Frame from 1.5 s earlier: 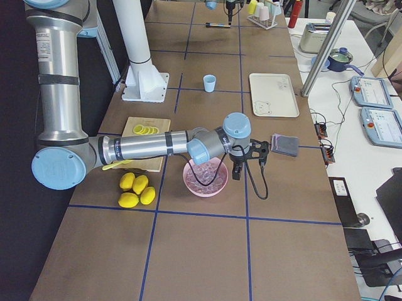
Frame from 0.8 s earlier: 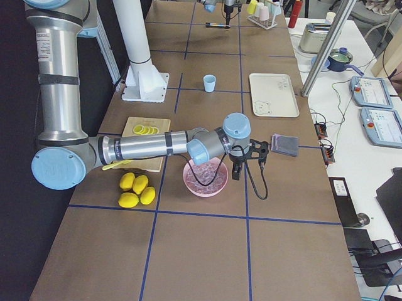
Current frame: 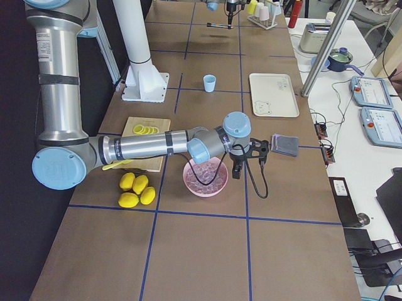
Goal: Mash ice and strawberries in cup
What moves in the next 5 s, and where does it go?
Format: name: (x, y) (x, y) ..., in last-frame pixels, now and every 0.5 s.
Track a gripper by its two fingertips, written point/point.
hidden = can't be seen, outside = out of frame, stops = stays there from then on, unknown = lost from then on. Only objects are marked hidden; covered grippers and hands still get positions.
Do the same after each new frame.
steel muddler with black tip: (219, 26) (219, 35) (219, 44) (218, 52) (213, 56) (212, 62) (212, 66) (213, 69) (218, 63) (225, 55) (232, 47)
robot's left gripper: (229, 28)/(229, 30) (239, 29)/(238, 29) (233, 43)/(229, 43) (229, 46)/(225, 47) (221, 47)/(216, 48) (217, 54)/(212, 55) (218, 58)/(213, 59) (219, 62)/(215, 63) (219, 63)/(215, 64) (222, 53)/(217, 54) (241, 38)/(238, 39)

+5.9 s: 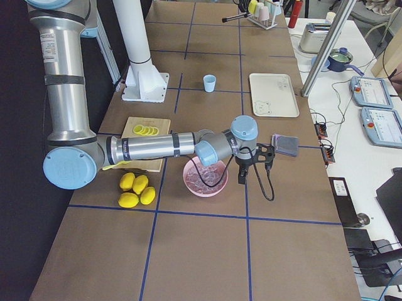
steel muddler with black tip: (234, 18) (225, 19) (220, 20) (219, 21) (218, 23) (218, 25) stops
robot's left gripper: (250, 17)/(249, 19) (234, 19)/(233, 20) (231, 20)/(231, 22) (230, 21)/(230, 23) (228, 23)/(228, 26) (227, 26)/(227, 28) (227, 26)/(227, 29) (229, 23)/(228, 28) (233, 5)/(231, 11) outside outside
robot's right gripper: (247, 162)/(244, 181) (247, 165)/(243, 184) (246, 166)/(242, 185) (246, 166)/(242, 184) (246, 166)/(242, 185) (245, 166)/(241, 185) (245, 167)/(241, 185) (246, 164)/(242, 183) (247, 174)/(246, 195) (239, 184)/(240, 206) (228, 185)/(229, 206)

